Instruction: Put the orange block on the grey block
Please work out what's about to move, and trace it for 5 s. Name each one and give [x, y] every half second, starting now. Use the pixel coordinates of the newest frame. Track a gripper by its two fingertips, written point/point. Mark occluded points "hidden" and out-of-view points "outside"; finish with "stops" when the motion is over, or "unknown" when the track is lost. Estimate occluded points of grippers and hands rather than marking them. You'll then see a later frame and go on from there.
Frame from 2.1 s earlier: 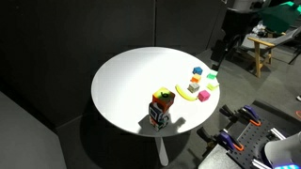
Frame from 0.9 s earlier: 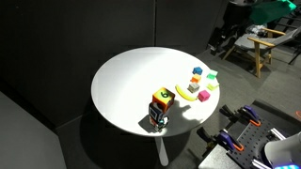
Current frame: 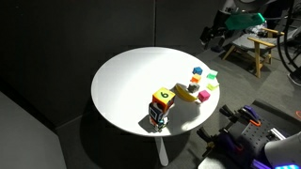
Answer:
gripper: [220, 46]/[204, 49] [216, 50]/[203, 54] [215, 50]/[202, 54] [215, 54]/[202, 58] [212, 61]/[201, 65] [209, 63]/[200, 67] [209, 65]/[201, 69] [208, 67]/[200, 71] [206, 68]/[198, 72] [202, 68]/[195, 72] [202, 68]/[194, 73]

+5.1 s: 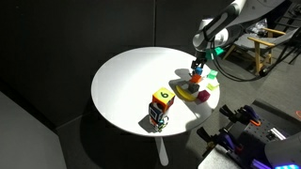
gripper: [202, 68]/[194, 73] [201, 70]/[193, 74] [200, 72]/[193, 77] [200, 74]/[193, 79] [198, 76]/[194, 79] [198, 74]/[194, 77] [198, 73]/[194, 76] [199, 73]/[195, 76] [201, 75]/[196, 78] [199, 77]/[194, 80] [198, 78]/[193, 81]

